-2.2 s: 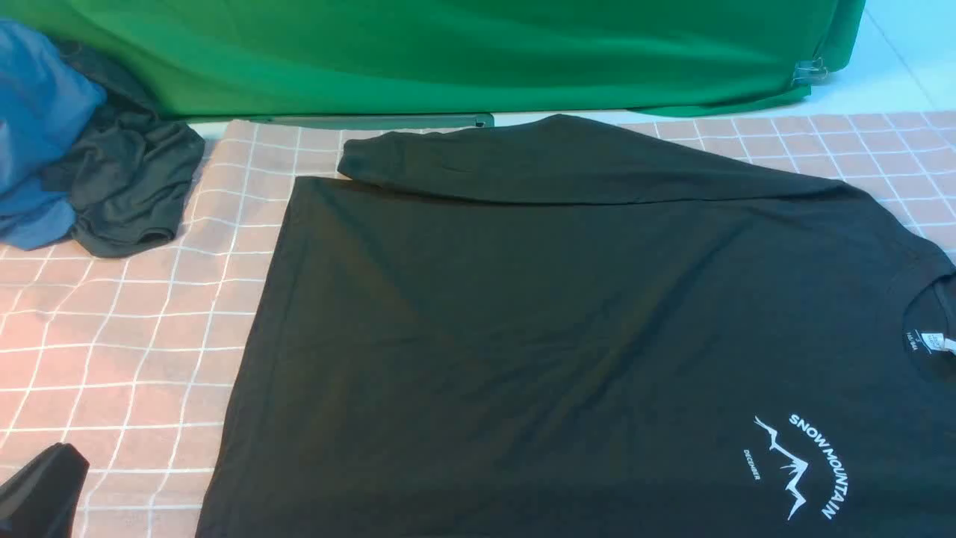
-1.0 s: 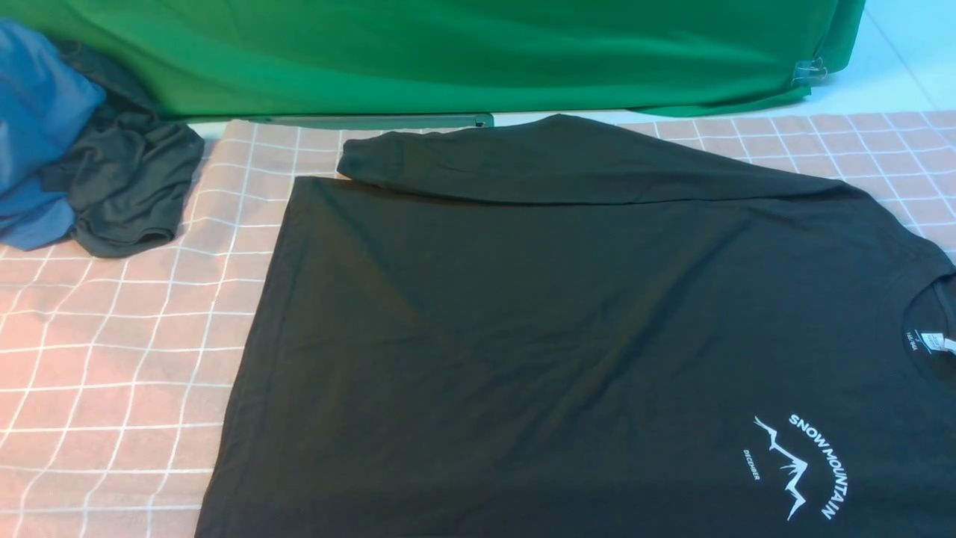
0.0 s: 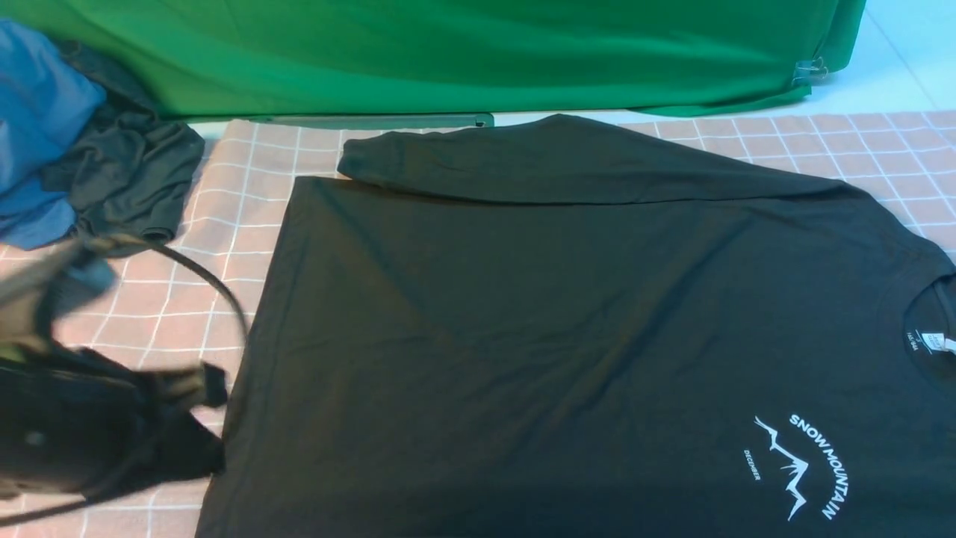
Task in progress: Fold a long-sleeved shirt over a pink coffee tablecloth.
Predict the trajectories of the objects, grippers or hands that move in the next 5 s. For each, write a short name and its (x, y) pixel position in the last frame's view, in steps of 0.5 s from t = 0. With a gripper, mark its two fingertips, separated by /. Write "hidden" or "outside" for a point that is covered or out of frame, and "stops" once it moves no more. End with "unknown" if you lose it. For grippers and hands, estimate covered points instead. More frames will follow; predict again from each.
robot's left gripper: (203, 446)/(205, 445) outside outside outside outside (306, 348)/(313, 347) (294, 217)/(300, 216) (320, 199)/(325, 199) (288, 166)/(323, 164) (576, 434)/(584, 435) (663, 514)/(725, 528)
robot's right gripper: outside (900, 352)/(905, 349) (883, 330)/(888, 327) (882, 325)/(888, 322) (881, 326)/(887, 322) (880, 306)/(887, 302) (879, 302)/(887, 297) (879, 306)/(887, 301) (887, 385)/(897, 381) outside outside

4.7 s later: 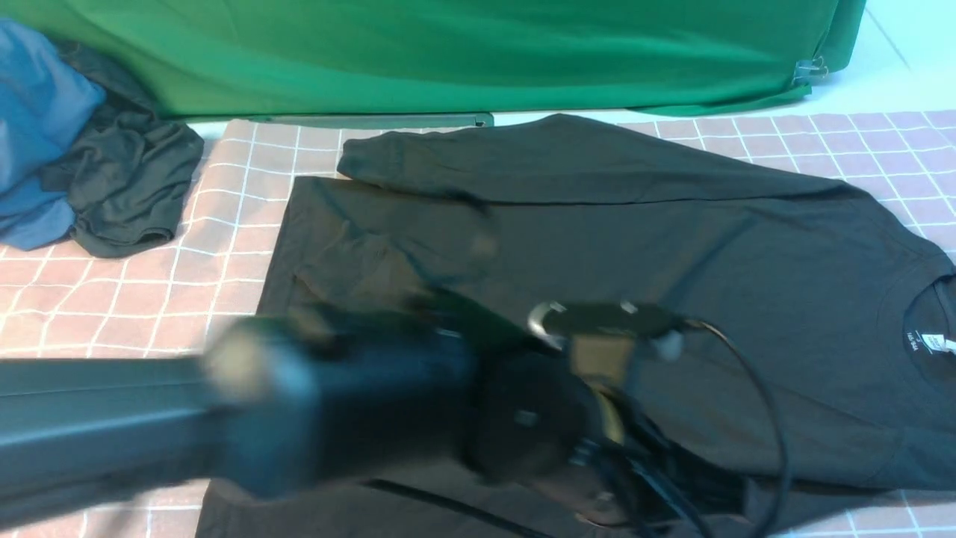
robot's left gripper: (666, 506)/(683, 510) (672, 484)/(742, 501) (703, 490)/(707, 492) (730, 533)/(735, 533) outside outside outside outside outside outside outside
robot's right gripper: outside outside outside outside outside (912, 450)/outside (924, 473)/(928, 473) (952, 437)/outside (909, 457)/outside (954, 476)/outside outside

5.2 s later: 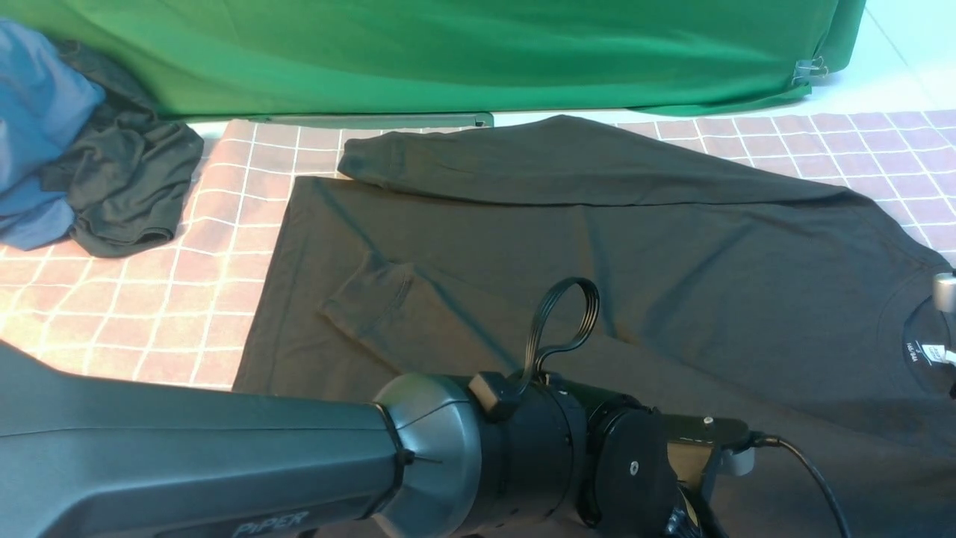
robot's left gripper: outside outside (425, 174)/(426, 173) (322, 153)/(345, 139) (337, 161)/(362, 146) (361, 128)/(363, 127) (352, 127)/(356, 126) (327, 237)/(331, 236) (334, 283)/(340, 282) (302, 290)/(359, 280) (412, 273)/(414, 272)
robot's right gripper: outside outside (916, 295)/(920, 294) (858, 339)/(862, 338) (856, 335)/(860, 334) (854, 328)/(858, 327) (902, 278)/(907, 277) (915, 269)/(924, 265) (900, 276)/(912, 272) (895, 268)/(912, 262) (912, 166)/(917, 167)

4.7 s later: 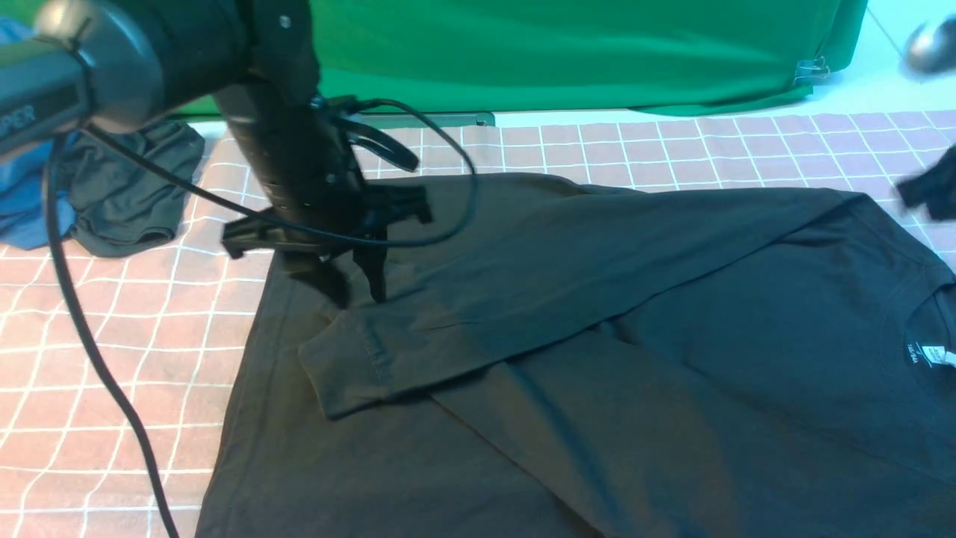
robot's left gripper: (347, 296)/(381, 290) (413, 273)/(415, 273) (412, 278)/(413, 277) (411, 280)/(412, 280) (409, 281)/(411, 280) (324, 264)/(326, 263) outside outside outside outside outside
robot's right gripper: (931, 207)/(940, 205) (860, 185)/(884, 188) (805, 199)/(832, 207) (823, 183)/(827, 184) (848, 166)/(854, 168) (930, 131)/(947, 132) outside (869, 177)/(873, 176) (869, 228)/(873, 227) outside outside

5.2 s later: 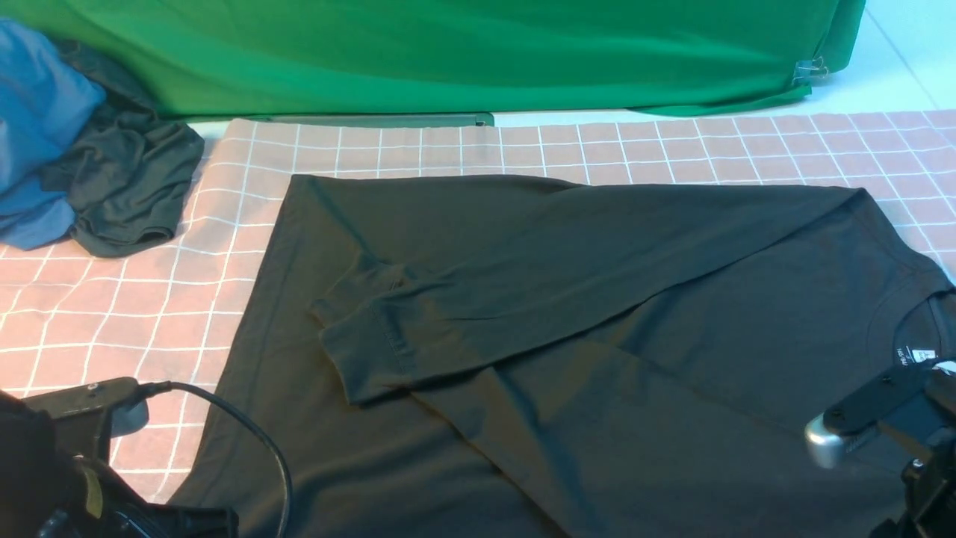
dark long-sleeved shirt: (580, 374) (587, 357) (596, 339) (594, 312) (586, 288) (588, 276) (589, 275) (589, 275) (587, 272) (587, 266) (587, 260)
robot's left gripper: outside outside (214, 469)/(220, 467) (243, 286)/(248, 284) (276, 170)/(279, 167) (296, 181)/(299, 179) (294, 189)/(297, 187) (297, 183)/(300, 181) (300, 151)/(303, 149) (295, 140)/(298, 137) (293, 158)/(296, 155)
robot's right gripper: outside outside (900, 506)/(905, 503) (844, 327)/(849, 324) (824, 247)/(830, 246) (734, 242)/(778, 232) (630, 279)/(669, 270) (638, 255)/(642, 254) (660, 183)/(663, 182) (659, 159)/(663, 159) (652, 148)/(656, 147)

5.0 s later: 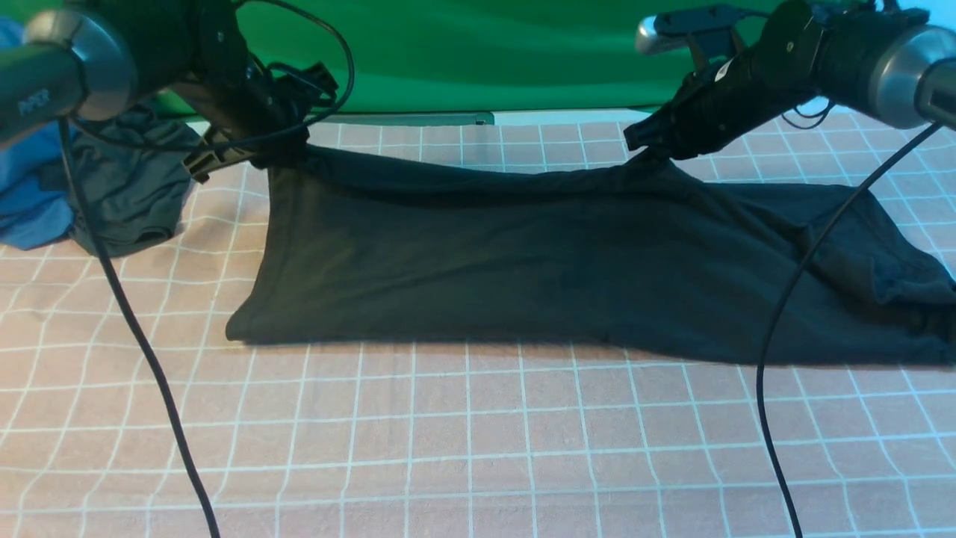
robot's left gripper: (293, 155)/(296, 153) (277, 162)/(302, 148) (529, 208)/(530, 208) (536, 215)/(537, 215) (447, 158)/(448, 158) (434, 174)/(435, 173) (447, 196)/(448, 196) (424, 188)/(425, 188) (399, 210)/(401, 209) (399, 210)/(401, 209) (398, 223)/(399, 223)
robot's right gripper: (653, 147)/(657, 147) (652, 145)/(669, 141) (674, 145)/(677, 144) (674, 146)/(677, 145) (679, 167)/(682, 166) (657, 203)/(659, 202) (775, 117)/(779, 116) (866, 234)/(907, 233) (832, 268)/(846, 268) (854, 178)/(859, 178) (878, 172)/(884, 172)

